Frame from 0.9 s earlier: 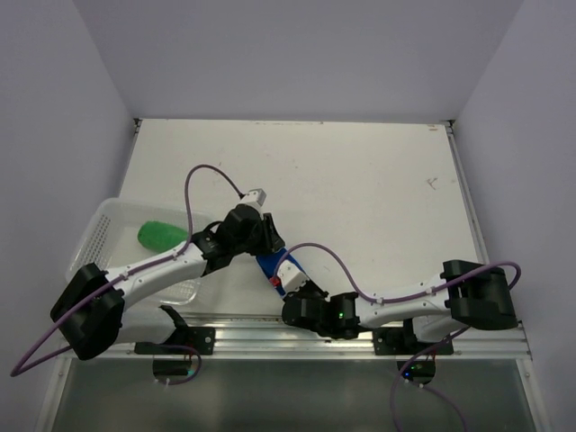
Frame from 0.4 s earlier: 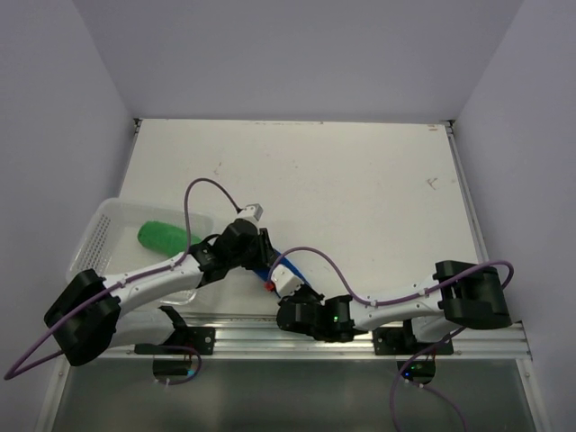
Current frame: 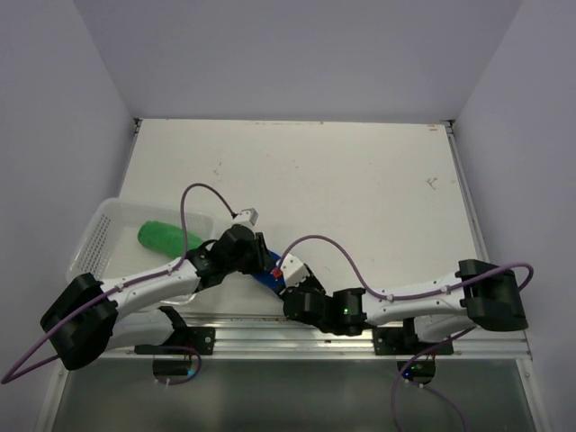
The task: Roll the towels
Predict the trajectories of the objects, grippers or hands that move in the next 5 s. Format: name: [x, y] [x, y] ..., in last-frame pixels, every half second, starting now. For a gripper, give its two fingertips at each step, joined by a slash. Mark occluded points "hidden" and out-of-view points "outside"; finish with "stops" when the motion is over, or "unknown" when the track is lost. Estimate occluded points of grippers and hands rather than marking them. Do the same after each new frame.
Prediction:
blue towel: [275, 274] [277, 277] [276, 279] [275, 282] [273, 280] hidden hidden hidden hidden [250, 257] [211, 232]
robot's left gripper: [265, 262]/[274, 262] [264, 264]/[272, 263] [262, 265]/[271, 265] [253, 261]/[280, 256] [250, 268]/[279, 259] [251, 275]/[279, 264] [250, 285]/[279, 274] [257, 284]/[277, 276] [265, 283]/[274, 279] [261, 257]/[271, 254] [195, 228]/[206, 222]
robot's right gripper: [287, 290]/[299, 279] [285, 282]/[309, 268] [282, 292]/[298, 283] [287, 289]/[292, 286] [281, 286]/[286, 283] [271, 285]/[276, 282] [270, 285]/[275, 282] [268, 289]/[273, 285] [266, 296]/[287, 283] [291, 294]/[316, 280] [299, 289]/[326, 277]

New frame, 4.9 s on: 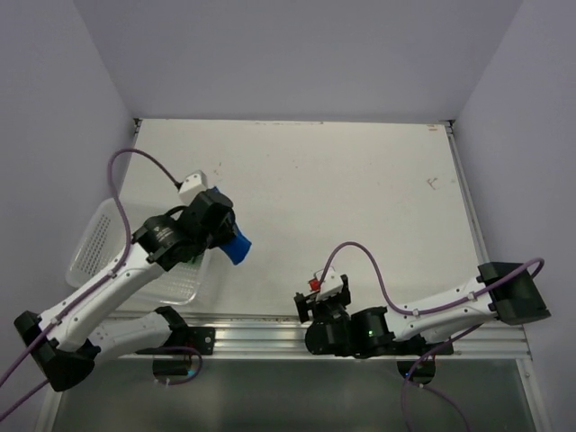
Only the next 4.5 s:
blue towel: [225, 226] [171, 248] [166, 265] [171, 272] stops
robot's left gripper: [222, 231]/[233, 226] [162, 245]/[171, 238] [165, 263]/[173, 255] [173, 276]/[181, 267] [170, 283]/[187, 260] [167, 284]/[187, 258] [159, 270]/[181, 244] [142, 225]/[169, 203] [185, 165]/[218, 158] [190, 182]/[222, 178]
robot's right gripper: [297, 292]/[324, 279] [302, 288]/[328, 277] [307, 287]/[333, 276] [312, 285]/[338, 275] [317, 279]/[343, 270] [314, 281]/[341, 271] [314, 280]/[342, 270] [318, 259]/[347, 254] [353, 177]/[385, 184] [373, 171]/[408, 179]

